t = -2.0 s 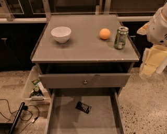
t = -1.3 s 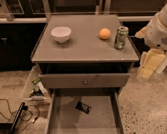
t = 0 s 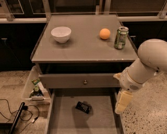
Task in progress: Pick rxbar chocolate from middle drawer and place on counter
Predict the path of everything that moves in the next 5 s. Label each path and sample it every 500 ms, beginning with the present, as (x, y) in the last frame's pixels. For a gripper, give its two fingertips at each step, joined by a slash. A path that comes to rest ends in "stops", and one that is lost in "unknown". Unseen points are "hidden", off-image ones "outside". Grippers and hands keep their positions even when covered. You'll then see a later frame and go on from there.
robot gripper: (117, 113)/(114, 76) (107, 115)/(106, 84) (101, 117)/(102, 89) (97, 118)/(99, 92) (94, 120)/(97, 94) (90, 120)/(94, 95) (87, 119)/(91, 95) (86, 119)/(89, 97) (84, 120)/(88, 97) (83, 115)/(88, 97) (83, 111)/(87, 98)

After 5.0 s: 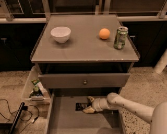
black rxbar chocolate bar: (83, 107) (83, 106) (84, 106) (85, 105) (86, 104) (87, 101) (88, 97) (88, 89) (89, 75) (90, 69) (92, 62)
robot gripper: (83, 111)/(87, 98) (83, 110)/(87, 99) (84, 109)/(86, 101) (85, 108)/(86, 101) (86, 108)/(87, 99) (87, 105)/(88, 97) (88, 102)/(88, 92) (87, 94)/(87, 83) (89, 82)/(88, 69) (91, 75)/(90, 63) (93, 69)/(91, 56)

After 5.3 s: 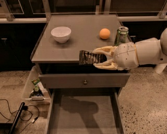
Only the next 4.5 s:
black rxbar chocolate bar: (93, 58) (94, 50) (95, 42) (94, 37) (92, 39) (90, 40) (90, 41) (89, 43) (88, 45) (88, 45)
robot gripper: (94, 65)/(93, 52) (95, 56)/(94, 44) (96, 47)/(96, 37) (95, 41)/(96, 32) (92, 42)/(93, 34) (91, 43)/(92, 36) (91, 44)/(92, 37) (90, 46)/(91, 39) (90, 50)/(92, 37) (90, 53)/(94, 33)

